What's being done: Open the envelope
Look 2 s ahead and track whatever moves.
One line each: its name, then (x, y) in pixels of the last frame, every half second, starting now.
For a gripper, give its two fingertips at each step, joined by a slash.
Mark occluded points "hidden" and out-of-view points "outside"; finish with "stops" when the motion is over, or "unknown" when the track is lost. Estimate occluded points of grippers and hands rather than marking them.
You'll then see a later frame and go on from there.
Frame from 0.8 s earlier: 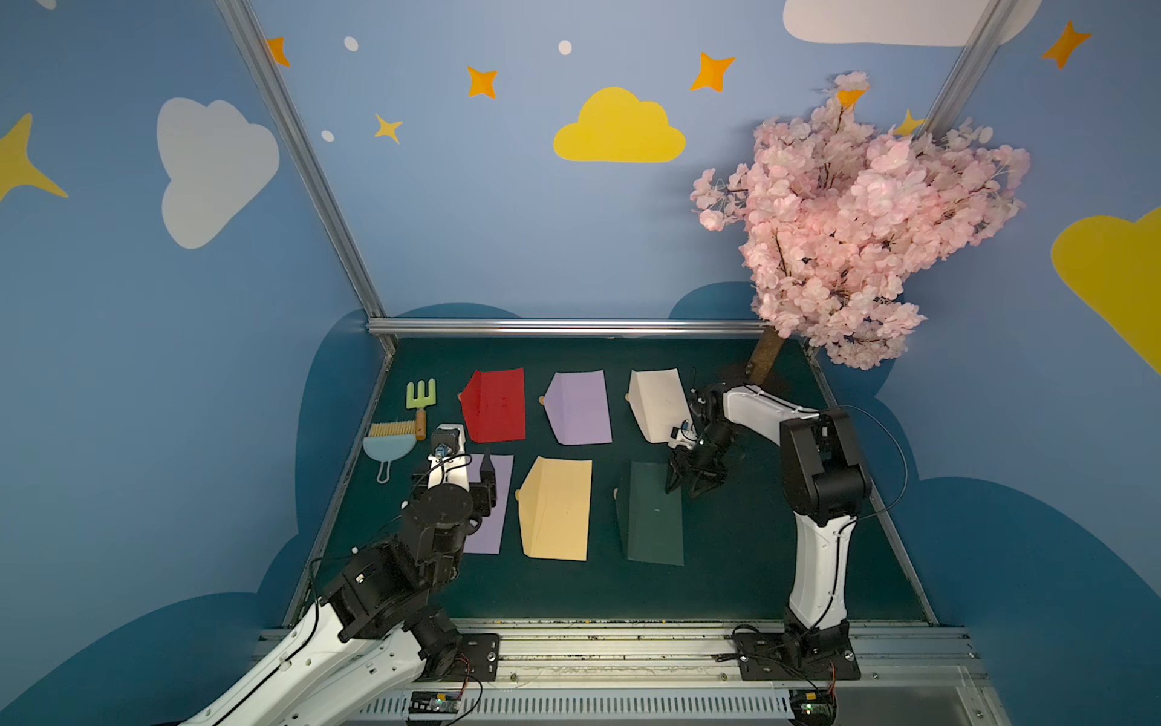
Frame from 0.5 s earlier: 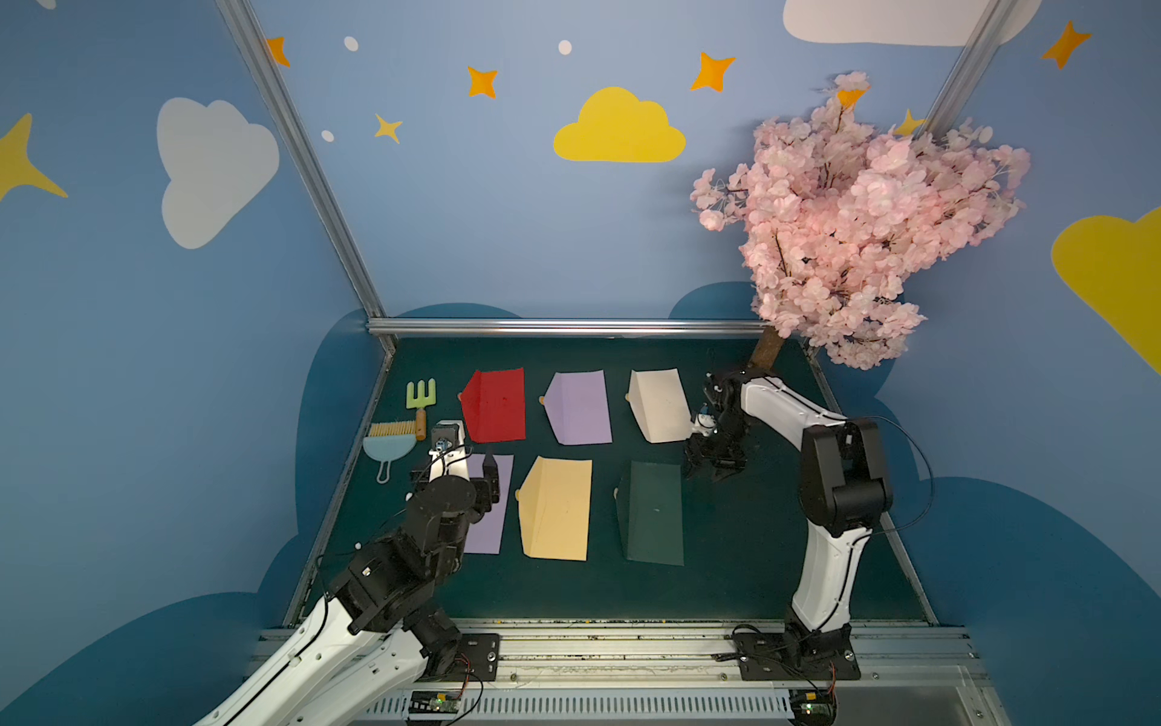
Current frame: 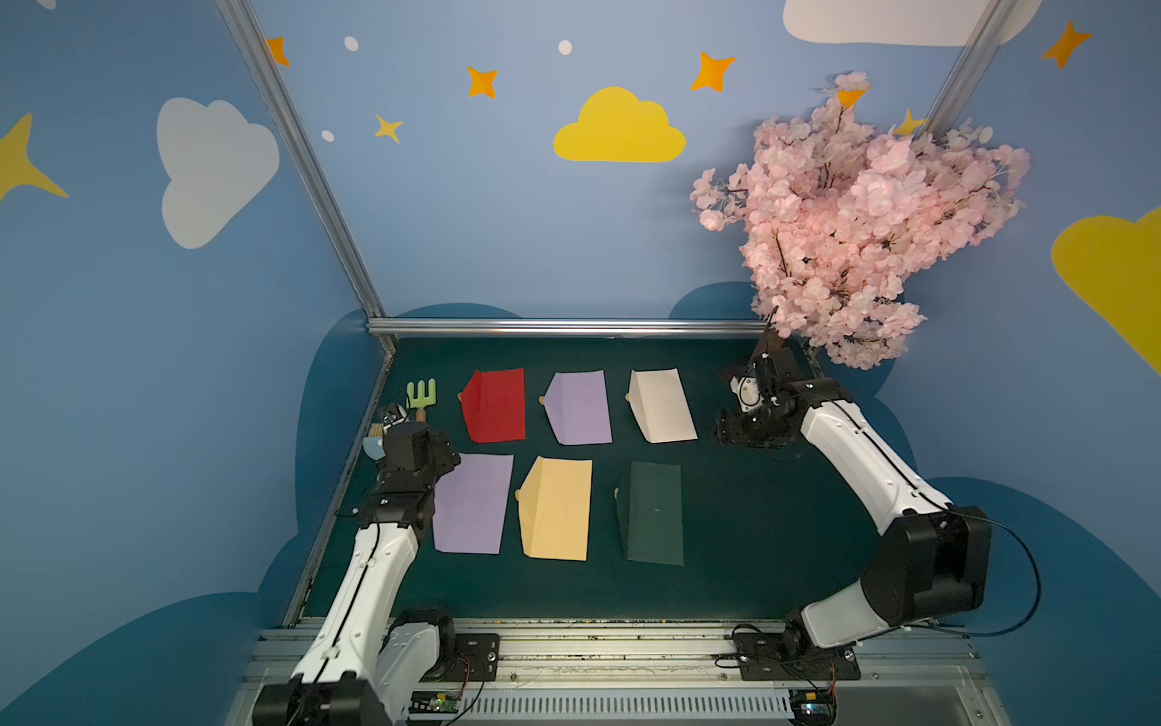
left gripper: (383, 414)/(399, 410) (414, 425)/(430, 425) (435, 419)/(450, 419) (448, 416)/(463, 416) (448, 416)/(463, 416)
right gripper: (733, 376)/(747, 370) (764, 394)/(780, 392) (767, 410)/(783, 409) stops

